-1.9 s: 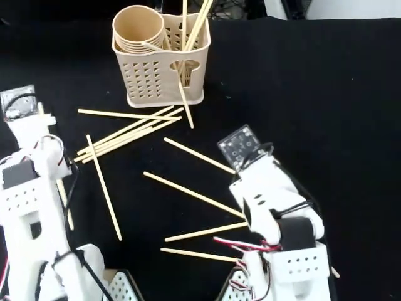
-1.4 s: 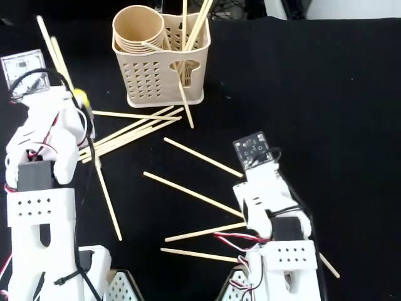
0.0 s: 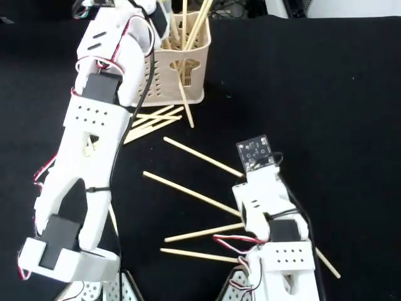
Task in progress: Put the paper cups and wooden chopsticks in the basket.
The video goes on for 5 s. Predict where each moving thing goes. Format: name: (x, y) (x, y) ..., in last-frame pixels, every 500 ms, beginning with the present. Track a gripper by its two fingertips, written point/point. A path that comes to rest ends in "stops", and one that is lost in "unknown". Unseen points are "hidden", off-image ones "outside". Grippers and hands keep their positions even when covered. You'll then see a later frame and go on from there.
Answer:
wooden chopstick 1: (168, 5) (169, 17) (170, 28) (172, 34) stops
wooden chopstick 2: (167, 15) (168, 25) (169, 35) (169, 41) stops
wooden chopstick 3: (297, 228) (297, 228) (297, 228) (297, 228) (297, 228) (297, 228) (297, 228) (297, 228) (297, 228) (302, 222) (301, 195)
left gripper: (160, 4)/(168, 2) (163, 14)/(171, 13) (164, 25)/(175, 22) (164, 28)/(181, 24) (157, 19)/(176, 18) (54, 45)/(76, 38) (45, 113)/(65, 107) (52, 179)/(70, 173) (70, 177)/(88, 174) (72, 176)/(91, 174) (74, 182)/(93, 179)
right gripper: (245, 198)/(258, 193) (245, 198)/(258, 193) (245, 198)/(258, 193) (245, 198)/(258, 193) (245, 198)/(258, 193) (245, 198)/(258, 193) (261, 198)/(274, 191) (281, 203)/(294, 193) (291, 225)/(304, 215) (299, 223)/(305, 219) (299, 197)/(303, 193)

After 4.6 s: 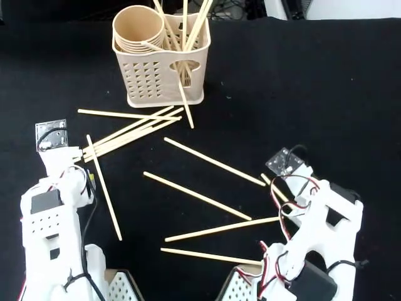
wooden chopstick 3: (303, 221) (301, 191) (239, 162) (231, 161) (225, 160) (223, 150) (216, 100) (219, 49) (218, 21) (213, 10) (209, 14)
wooden chopstick 4: (214, 162) (214, 162) (214, 162) (215, 161) (215, 159) (214, 147) (208, 98) (215, 46) (217, 18) (212, 7) (207, 11)
left gripper: (72, 176)/(91, 174) (75, 183)/(94, 180) (79, 194)/(98, 191) stops
right gripper: (300, 223)/(305, 219) (299, 193)/(303, 189) (236, 163)/(239, 159) (224, 164)/(230, 156) (217, 164)/(223, 155) (217, 151)/(220, 146) (212, 102)/(216, 98) (214, 46)/(220, 42) (213, 11)/(220, 10) (210, 1)/(218, 0) (205, 2)/(213, 1)

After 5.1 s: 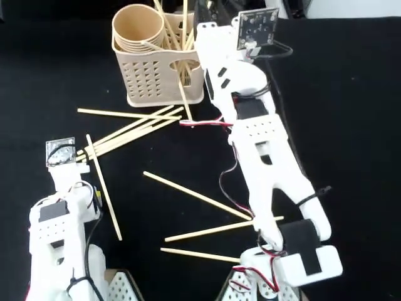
wooden chopstick 3: (207, 15) (202, 39) (202, 45) (202, 50) stops
wooden chopstick 4: (206, 12) (200, 35) (196, 37) (193, 39) stops
right gripper: (204, 2)/(212, 1) (199, 26)/(209, 24) (202, 21)/(219, 20) (211, 45)/(232, 42) (211, 115)/(227, 106) (204, 201)/(212, 187) (209, 238)/(212, 222) (212, 267)/(211, 249) (209, 260)/(209, 243) (215, 243)/(216, 226) (216, 245)/(216, 229)

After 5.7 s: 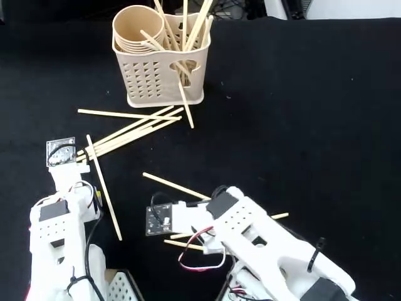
wooden chopstick 6: (229, 226) (229, 226) (229, 226) (228, 236) (228, 230) (228, 230) (228, 232) stops
right gripper: (217, 249)/(217, 233) (213, 254)/(212, 245) (207, 251)/(207, 246) (203, 243)/(202, 237) (206, 241)/(206, 227) (211, 261)/(210, 246) (211, 261)/(210, 248) (211, 261)/(210, 250) (212, 258)/(211, 251) (208, 262)/(206, 252) (207, 262)/(204, 255)

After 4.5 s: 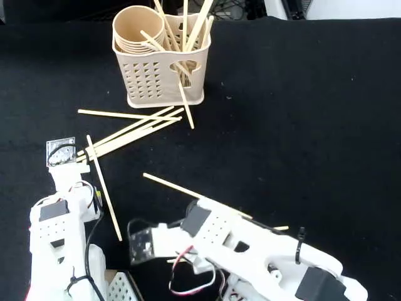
wooden chopstick 5: (197, 196) (197, 196) (200, 187) (201, 184) stops
wooden chopstick 6: (229, 234) (229, 234) (228, 233) (228, 233) (228, 233) (230, 232) (228, 232) (227, 232) (226, 232) (226, 231) (225, 226)
wooden chopstick 7: (227, 254) (227, 254) hidden (227, 246) hidden (228, 241) (227, 242) (227, 242) (226, 239) (226, 236) (225, 231)
right gripper: (208, 262)/(206, 252) (207, 262)/(204, 255) (204, 248)/(202, 241) (207, 250)/(206, 238) (213, 253)/(212, 241) (215, 250)/(214, 238) (217, 247)/(217, 235) (220, 245)/(219, 232) (221, 241)/(221, 230) (221, 237)/(221, 229) (219, 233)/(219, 224)

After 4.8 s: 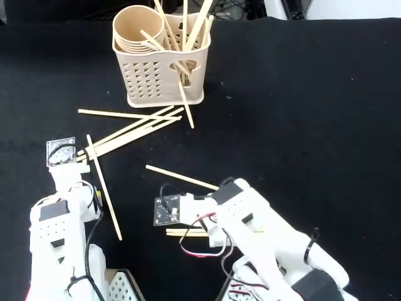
wooden chopstick 6: (226, 230) (224, 221) (224, 221) (224, 221) (224, 220) (224, 220) (219, 200) (214, 180) (211, 168) stops
wooden chopstick 7: (226, 235) (223, 225) (223, 225) (222, 224) (222, 223) (221, 222) (218, 213) (214, 204) (212, 198) stops
right gripper: (221, 236)/(221, 229) (217, 227)/(217, 218) (219, 213)/(220, 198) (217, 216)/(218, 200) (215, 218)/(217, 203) (214, 221)/(215, 206) (209, 211)/(211, 196) (205, 201)/(207, 186) (203, 195)/(205, 180) (203, 196)/(206, 181) (204, 189)/(208, 173)

